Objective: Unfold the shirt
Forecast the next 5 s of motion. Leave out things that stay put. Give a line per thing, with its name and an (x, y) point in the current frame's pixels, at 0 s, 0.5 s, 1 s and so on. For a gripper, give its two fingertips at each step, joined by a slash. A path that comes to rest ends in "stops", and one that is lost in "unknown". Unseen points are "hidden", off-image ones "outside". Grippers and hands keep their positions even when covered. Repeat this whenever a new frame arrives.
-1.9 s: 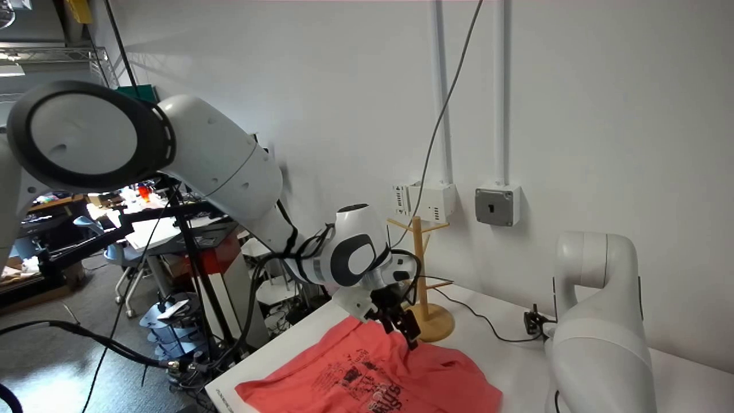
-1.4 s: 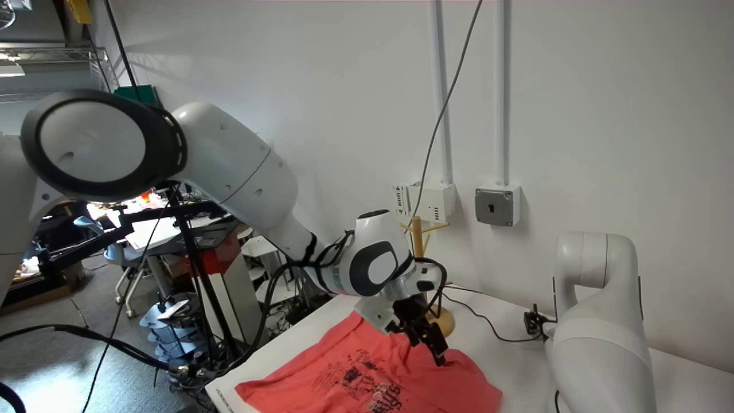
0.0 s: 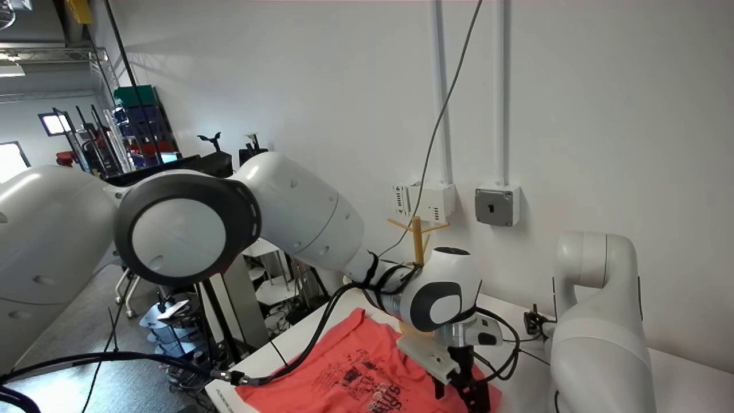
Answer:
gripper: outside/(442, 400) outside/(441, 401) outside/(447, 396) outside/(456, 412) outside/(447, 411) outside/(453, 403) outside/(456, 401) outside/(457, 405) outside/(464, 411) outside outside

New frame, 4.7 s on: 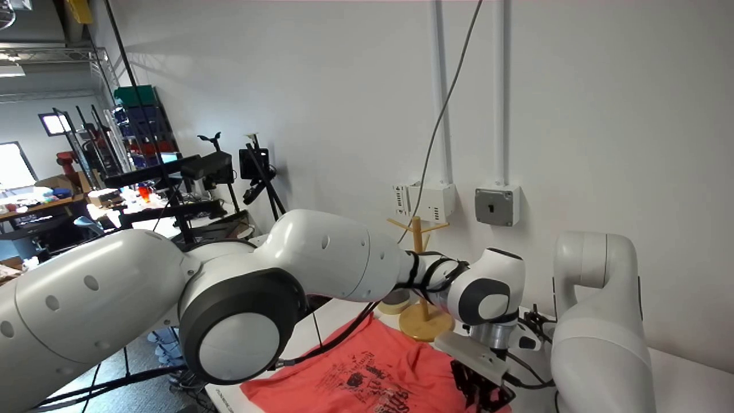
gripper: outside outside outside outside outside outside (458, 361)/(458, 361) (412, 343)/(412, 343) (379, 336)/(379, 336) (374, 334)/(373, 334) (378, 336)/(366, 331)

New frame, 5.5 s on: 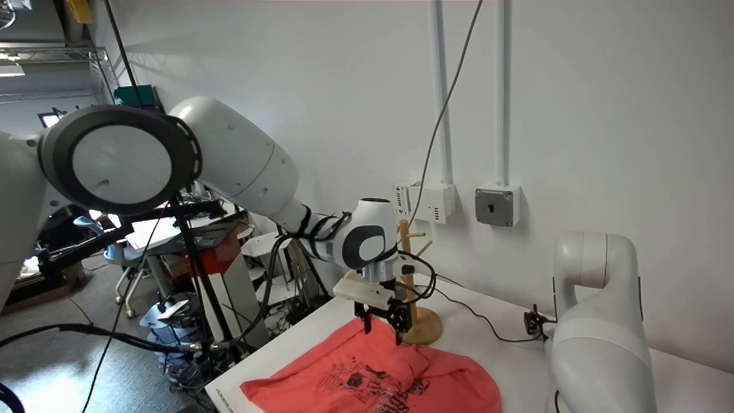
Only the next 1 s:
gripper: (399, 344)/(370, 334) (409, 354)/(378, 343) (396, 351)/(366, 337)

